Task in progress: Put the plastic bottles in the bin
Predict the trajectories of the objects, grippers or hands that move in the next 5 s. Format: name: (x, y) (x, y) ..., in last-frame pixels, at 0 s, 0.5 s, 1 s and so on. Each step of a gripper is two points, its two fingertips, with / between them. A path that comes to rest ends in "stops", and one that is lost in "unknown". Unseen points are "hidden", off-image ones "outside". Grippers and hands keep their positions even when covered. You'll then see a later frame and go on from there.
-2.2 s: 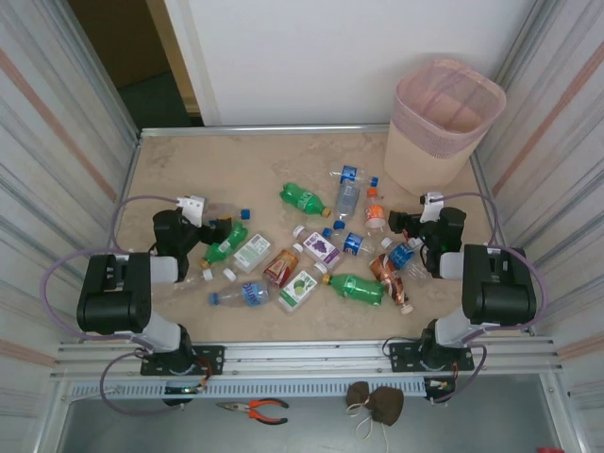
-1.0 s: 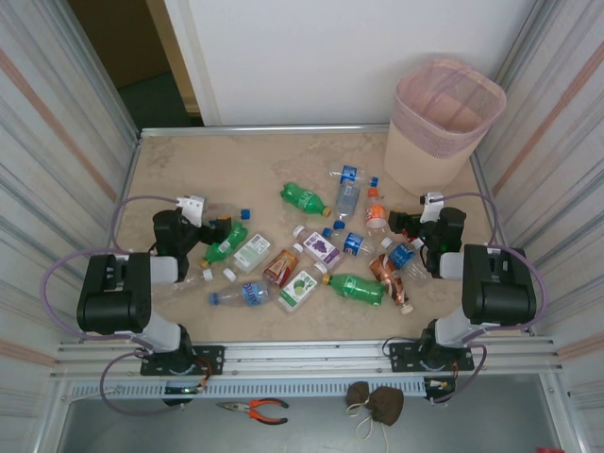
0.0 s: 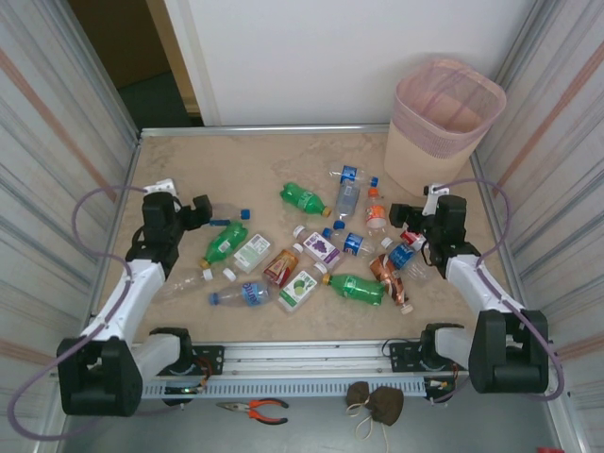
clear bottle with white cap: (181, 283) (181, 283) (181, 283) (181, 283) (182, 279) (175, 256) (204, 229) (243, 202) (276, 191) (299, 198) (320, 183)
robot's left gripper: (169, 209)/(202, 200) (163, 275)/(177, 243) (174, 297)/(177, 261) (171, 299)/(167, 266) (170, 295)/(170, 272) (160, 271)/(160, 251) (164, 217)/(166, 200) (231, 168)/(239, 168) (284, 174)/(287, 193) (305, 190)/(303, 213) (307, 194)/(304, 217)
robot's right gripper: (397, 206)/(428, 209) (401, 203)/(432, 208) (402, 201)/(434, 206) (402, 204)/(434, 209) (404, 205)/(436, 211) (405, 202)/(437, 207) (368, 196)/(395, 185) (324, 211)/(342, 189) (299, 229)/(304, 193) (290, 235)/(292, 204) (290, 230)/(292, 208)

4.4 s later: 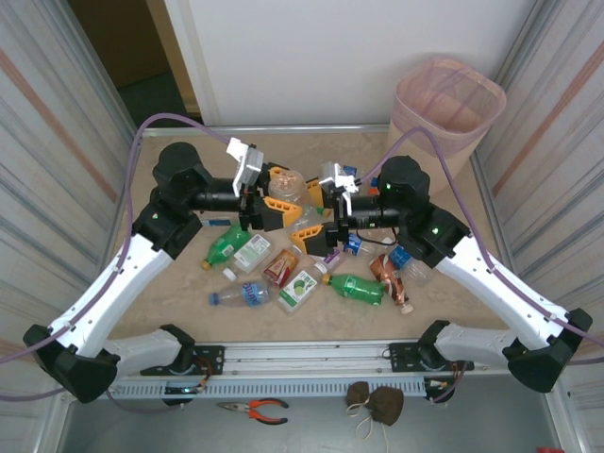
clear bottle with white cap: (294, 201) (316, 186) (338, 171) (366, 152) (399, 129) (432, 107) (466, 106) (484, 102) (494, 106) (489, 112) (459, 114)
robot's left gripper: (303, 188)/(301, 210) (307, 194)/(304, 217) (293, 178)/(297, 214) (277, 175)/(290, 209) (277, 181)/(291, 212) (279, 186)/(293, 216) stops
robot's right gripper: (291, 235)/(292, 201) (290, 231)/(292, 208) (304, 209)/(311, 189) (393, 112)/(409, 111) (459, 68)/(468, 81) (438, 80)/(444, 94) (461, 99)/(468, 113) (477, 99)/(488, 112) (483, 108)/(498, 118) (482, 113)/(501, 118) (447, 119)/(465, 120)

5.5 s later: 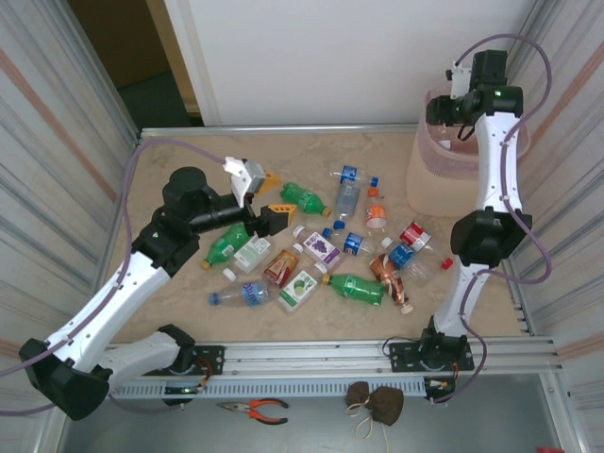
green bottle with yellow cap: (226, 245) (226, 245) (226, 245) (226, 245) (226, 245) (226, 245) (226, 245) (226, 245) (225, 244) (227, 238) (241, 212)
bin with pink liner: (464, 150) (457, 152) (453, 148) (446, 143) stops
robot's left gripper: (281, 183)/(296, 209) (280, 181)/(294, 207) (282, 182)/(297, 207) (282, 182)/(297, 207) (268, 184)/(288, 200) (224, 203)/(246, 205) (218, 228)/(240, 239) (213, 243)/(232, 254) (213, 249)/(231, 258) (216, 250)/(231, 257) (226, 219)/(241, 227)
robot's right gripper: (431, 115)/(449, 115) (429, 132)/(445, 135) (414, 152)/(431, 159) (401, 133)/(422, 141) (413, 116)/(438, 122) (415, 114)/(445, 119) (413, 136)/(443, 140) (414, 137)/(444, 141) (414, 138)/(444, 142) (413, 138)/(443, 142) (391, 140)/(419, 140)

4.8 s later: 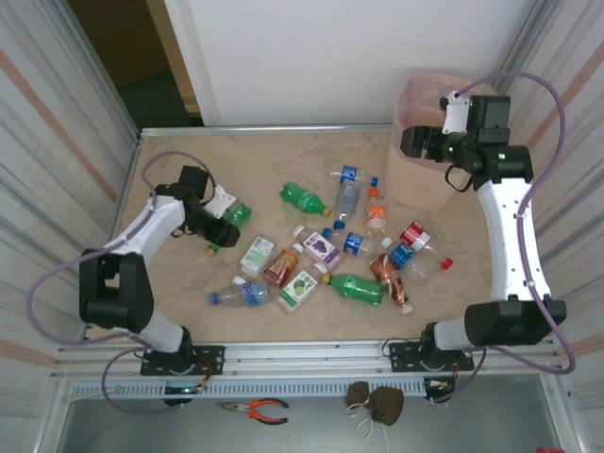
green bottle with yellow cap: (230, 226) (257, 191) (289, 175) (305, 169) (316, 160) (364, 131) (411, 101) (440, 83) hidden hidden hidden
robot's left gripper: (220, 233)/(235, 241) (253, 193)/(264, 205) (296, 182)/(302, 199) (307, 179)/(315, 196) (308, 176)/(315, 193) (306, 172)/(315, 194) (272, 171)/(286, 192) (269, 179)/(284, 197) (269, 182)/(284, 199) stops
robot's right gripper: (406, 139)/(437, 140) (355, 144)/(380, 135) (306, 175)/(324, 145) (298, 165)/(317, 145) (298, 164)/(313, 148) (304, 157)/(318, 144) (383, 102)/(401, 97) (458, 65)/(477, 71) (443, 110)/(460, 117) (419, 143)/(433, 150) (414, 146)/(432, 155)

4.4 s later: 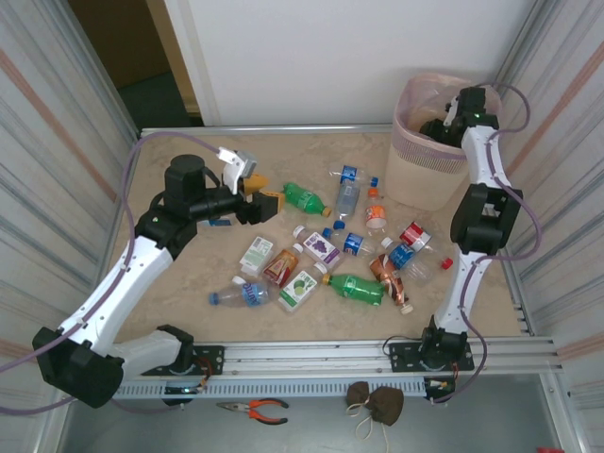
blue-capped bottle with red and blue label: (221, 215) (221, 215) (221, 215) (221, 215) (221, 215) (221, 215) (221, 215) (221, 215) (221, 215) (220, 208) (221, 185)
robot's left gripper: (269, 183)/(284, 199) (269, 187)/(284, 201) (269, 187)/(284, 200) (244, 191)/(264, 194) (212, 212)/(233, 199) (195, 218)/(210, 191) (203, 226)/(210, 196) (205, 226)/(209, 202) (207, 226)/(210, 207) (207, 224)/(209, 208) (204, 183)/(210, 167)
robot's right gripper: (422, 139)/(438, 146) (415, 147)/(432, 155) (414, 144)/(435, 153) (429, 110)/(453, 118) (435, 97)/(464, 104) (433, 117)/(466, 122) (433, 125)/(467, 129) (435, 124)/(469, 128) (434, 125)/(468, 128) (426, 122)/(460, 123) (397, 135)/(427, 130)

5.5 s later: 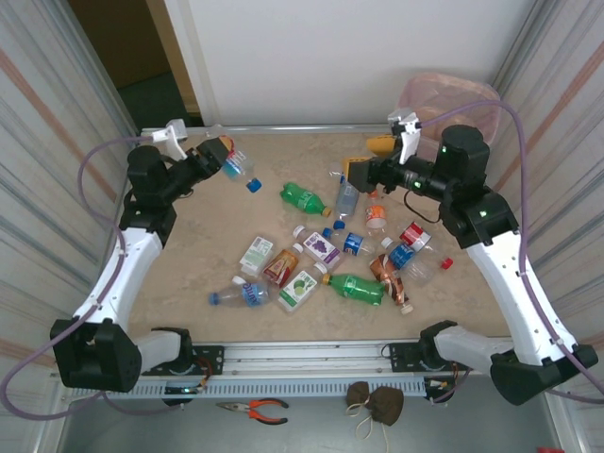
blue-capped bottle with red and blue label: (232, 159) (272, 164) (289, 181) (296, 183) (297, 184) (337, 156) (387, 122) (437, 87) (447, 110) (453, 124) hidden
robot's left gripper: (221, 147)/(230, 143) (270, 145)/(273, 158) (297, 168)/(295, 189) (302, 167)/(298, 188) (304, 167)/(298, 192) (302, 162)/(297, 193) (278, 154)/(284, 187) (267, 156)/(278, 184) (264, 159)/(276, 187) stops
robot's right gripper: (345, 160)/(367, 144) (308, 187)/(323, 159) (299, 197)/(307, 166) (292, 205)/(297, 176) (292, 203)/(295, 179) (292, 199)/(295, 180) (324, 158)/(335, 143) (425, 87)/(441, 88) (461, 87)/(475, 93) (444, 137)/(457, 142) (441, 147)/(454, 152)

